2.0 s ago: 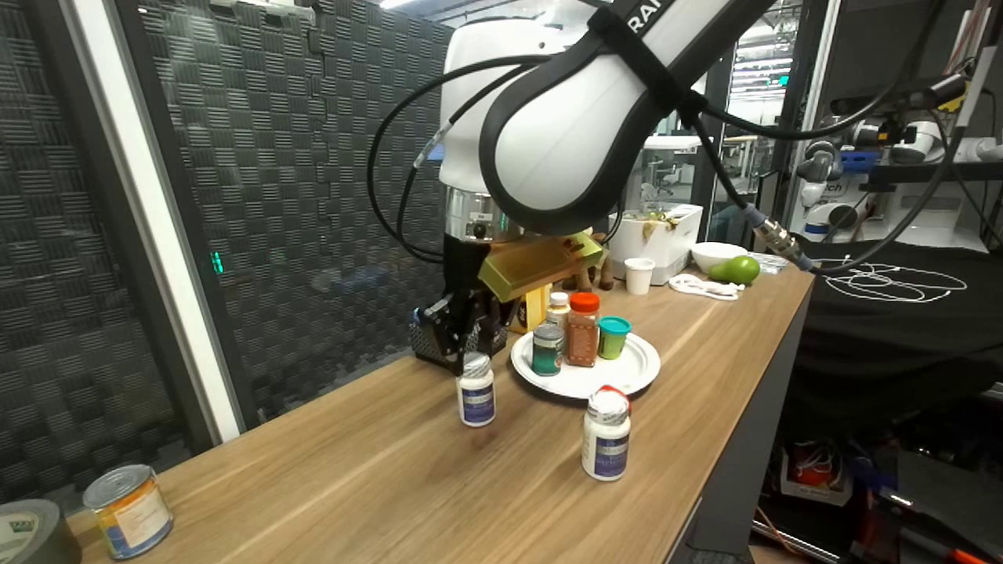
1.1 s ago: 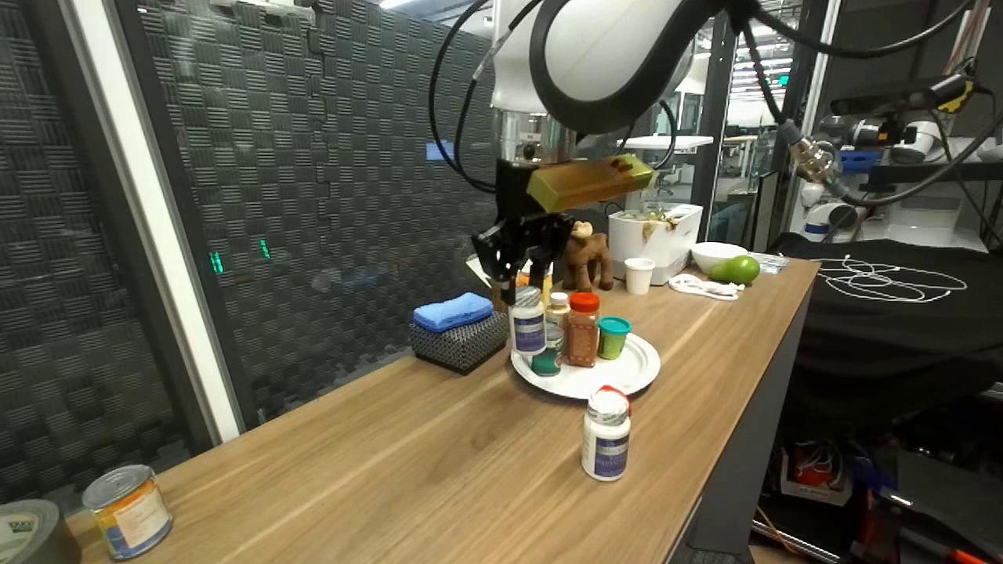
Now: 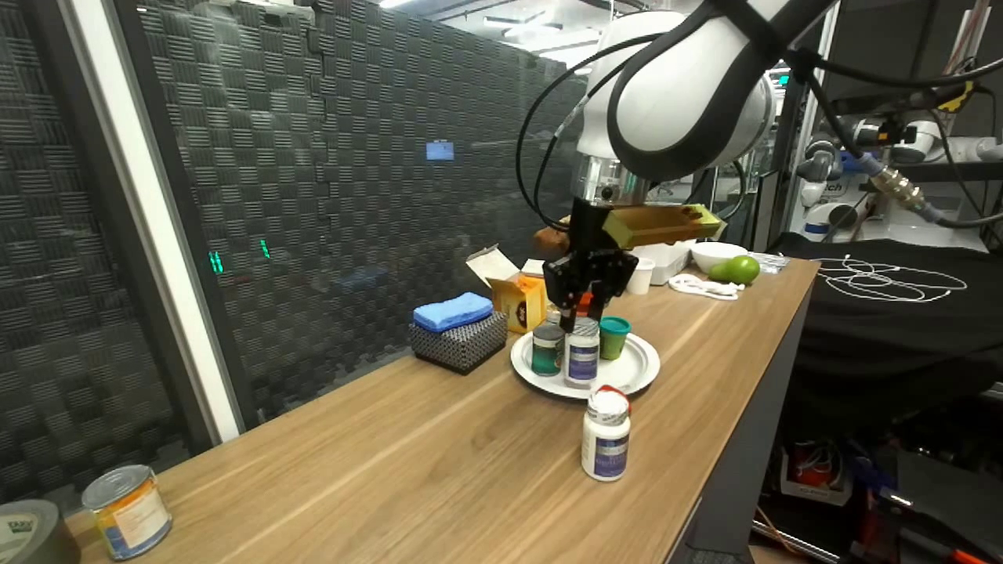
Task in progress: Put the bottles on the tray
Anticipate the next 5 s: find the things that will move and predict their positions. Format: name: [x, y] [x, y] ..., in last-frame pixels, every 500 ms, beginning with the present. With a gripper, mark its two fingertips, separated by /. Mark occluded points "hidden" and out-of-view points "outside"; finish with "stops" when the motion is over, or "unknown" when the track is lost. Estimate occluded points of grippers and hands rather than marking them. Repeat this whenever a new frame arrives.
white pill bottle with purple label: [605, 437] [605, 437] [605, 437] [605, 437] [605, 437] [605, 437] [605, 437] [605, 437] [602, 433] [601, 390] [617, 343]
gripper: [591, 324]/[568, 330] [582, 326]/[559, 332] [584, 328]/[556, 337] [626, 287]/[577, 303] [677, 274]/[628, 297] [652, 336]/[604, 367] [631, 391]/[592, 438] [627, 382]/[589, 430] [612, 402]/[592, 427] [602, 368]/[582, 387] [638, 302]/[615, 311]

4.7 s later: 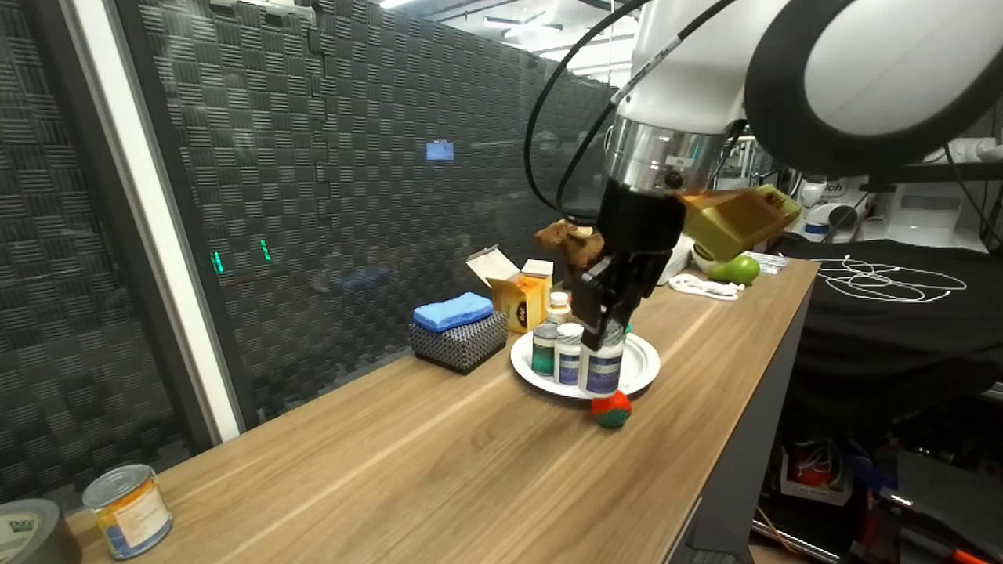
white pill bottle with purple label: [602, 359] [631, 329] [636, 329] [628, 343] [620, 343] stops
gripper: [613, 331]/[591, 344] [653, 294]/[630, 300] [648, 313]/[624, 317] [642, 325]/[617, 328] [644, 321]/[605, 327] [670, 289]/[618, 302] [667, 324]/[619, 351] [668, 384]/[624, 421] [639, 384]/[594, 417] [623, 392]/[594, 412] [629, 394]/[602, 409]

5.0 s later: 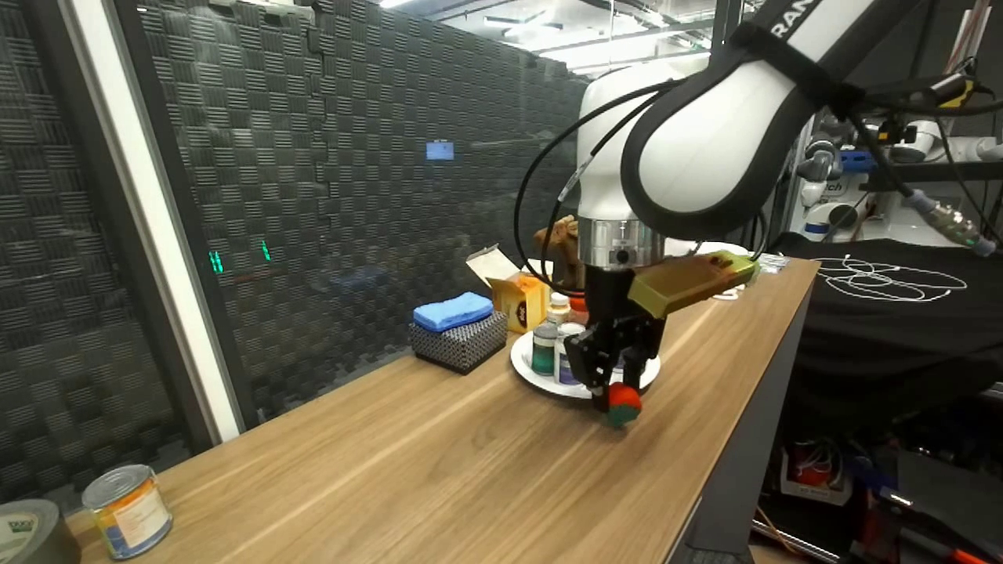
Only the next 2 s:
red and green plush strawberry: [622, 403] [633, 366] [614, 351] [609, 361] [604, 371]
gripper: [629, 394]/[602, 409] [643, 357]/[614, 368] [618, 341]/[591, 355] [622, 316]/[575, 343] [661, 278]/[621, 311]

